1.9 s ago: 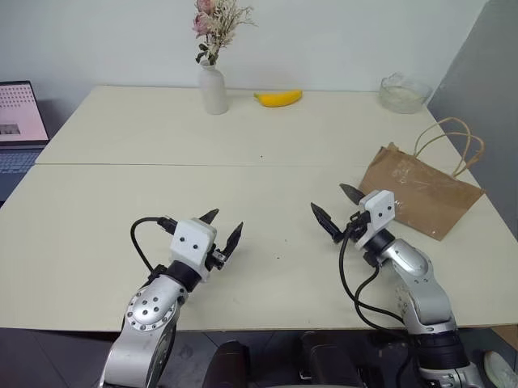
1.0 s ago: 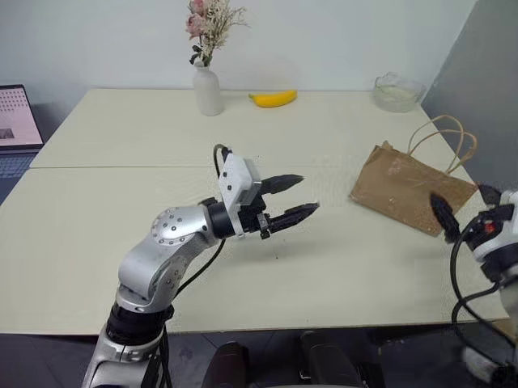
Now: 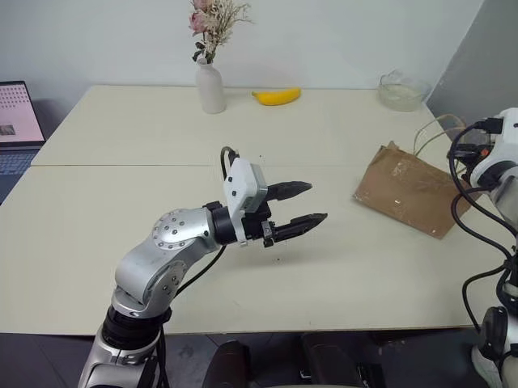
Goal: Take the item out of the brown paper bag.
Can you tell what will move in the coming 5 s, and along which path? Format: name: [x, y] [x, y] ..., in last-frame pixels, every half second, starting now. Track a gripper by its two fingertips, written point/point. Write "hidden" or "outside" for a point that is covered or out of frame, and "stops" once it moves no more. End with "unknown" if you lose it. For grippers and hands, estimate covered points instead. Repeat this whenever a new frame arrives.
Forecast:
brown paper bag: [418, 188] [399, 168] [323, 151] [257, 146] [270, 150] [268, 150] [266, 151] [266, 150] [264, 151] [264, 152] [268, 155]
left gripper: [312, 186]/[328, 214] [284, 182]/[302, 205] [236, 181]/[259, 195] [208, 182]/[233, 193] [204, 179]/[229, 192] [207, 179]/[232, 192] [211, 179]/[235, 192] [212, 179]/[236, 192] [212, 181]/[237, 194] [215, 181]/[240, 195] [218, 182]/[243, 196]
right gripper: [450, 150]/[468, 144] [427, 117]/[435, 113] [346, 95]/[352, 94] [283, 89]/[289, 87] [274, 102]/[279, 100] [274, 99]/[279, 97] [274, 96]/[279, 93] [273, 91]/[278, 88] [267, 95]/[274, 91] [266, 104]/[282, 91] [300, 145]/[319, 127]

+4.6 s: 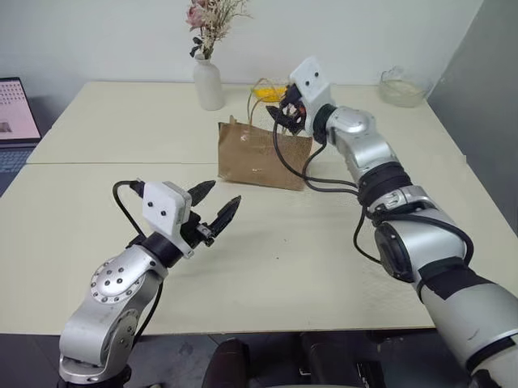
brown paper bag: [264, 152] [269, 156] [260, 170] [254, 176] [255, 176] [256, 176] [257, 175] [263, 173] [266, 173] [264, 172] [263, 169]
left gripper: [216, 181]/[241, 196] [219, 182]/[244, 196] [213, 184]/[237, 199] [206, 188]/[230, 201] [210, 164]/[234, 179] [223, 144]/[246, 163] [235, 141]/[249, 155] [250, 145]/[254, 150] [255, 148]/[258, 151] [240, 136]/[247, 151] [232, 154]/[242, 170]
right gripper: [265, 106]/[285, 91] [309, 154]/[328, 137] [305, 171]/[321, 150] [295, 186]/[308, 161] [288, 194]/[301, 166] [283, 201]/[296, 170] [287, 208]/[299, 177] [296, 215]/[308, 184] [300, 219]/[312, 189] [302, 219]/[315, 189] [305, 220]/[317, 191]

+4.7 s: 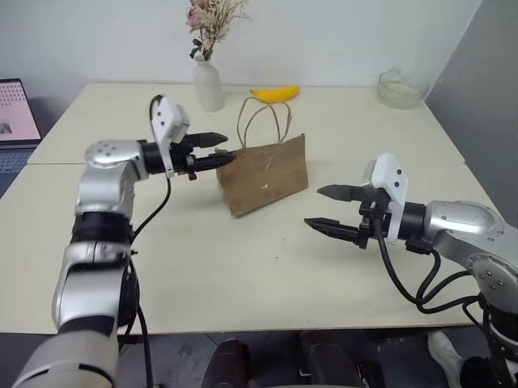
brown paper bag: [263, 170] [263, 169] [264, 168] [262, 165] [260, 166] [260, 167] [261, 179] [266, 206] [268, 221] stops
left gripper: [228, 139]/[237, 156] [234, 164]/[245, 179] [240, 190]/[252, 202] [238, 196]/[251, 208] [219, 198]/[236, 211] [198, 205]/[220, 219] [198, 232]/[219, 247] [195, 247]/[217, 272] [208, 238]/[219, 278] [250, 266]/[242, 299] [263, 261]/[259, 274]
right gripper: [303, 220]/[316, 191] [305, 220]/[318, 191] [307, 220]/[320, 191] [307, 219]/[320, 190] [305, 188]/[314, 169] [295, 146]/[299, 142] [283, 164]/[287, 159] [289, 205]/[290, 193] [303, 243]/[301, 217] [313, 269]/[315, 237] [309, 290]/[313, 258]

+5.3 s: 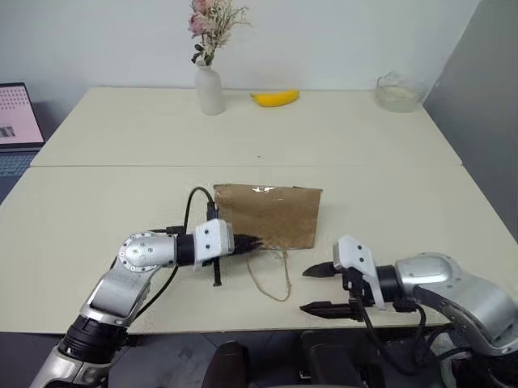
brown paper bag: [266, 221] [268, 214] [268, 203] [268, 194] [271, 199] [272, 207] [273, 205] [272, 201] [272, 196] [272, 190] [269, 185]
yellow mango: hidden hidden hidden [261, 200] [261, 202] [260, 205] [261, 203] [260, 204] [265, 214] [304, 220] [387, 207]
left gripper: [261, 238]/[263, 244] [261, 214]/[264, 217] [255, 161]/[258, 164] [259, 118]/[262, 121] [278, 146]/[281, 150] [275, 146]/[278, 149] [265, 124]/[268, 128] [262, 119]/[266, 122] [262, 125]/[265, 128] [262, 132]/[265, 134] [261, 137]/[264, 139]
right gripper: [299, 308]/[302, 274] [265, 294]/[269, 272] [265, 283]/[266, 276] [271, 276]/[274, 268] [272, 261]/[278, 243] [260, 241]/[271, 219] [260, 228]/[272, 207] [254, 219]/[263, 199] [261, 228]/[266, 205] [303, 233]/[309, 209] [384, 218]/[393, 200]

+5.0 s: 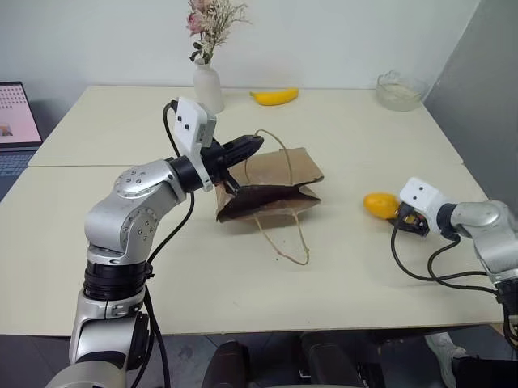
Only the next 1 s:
brown paper bag: [269, 185] [268, 181] [261, 167]
yellow mango: [387, 207] [390, 189] [393, 185]
left gripper: [261, 137]/[264, 139] [254, 136]/[257, 139] [230, 120]/[246, 145]
right gripper: [384, 218]/[393, 200] [397, 213]/[419, 183] [316, 207]/[338, 173]

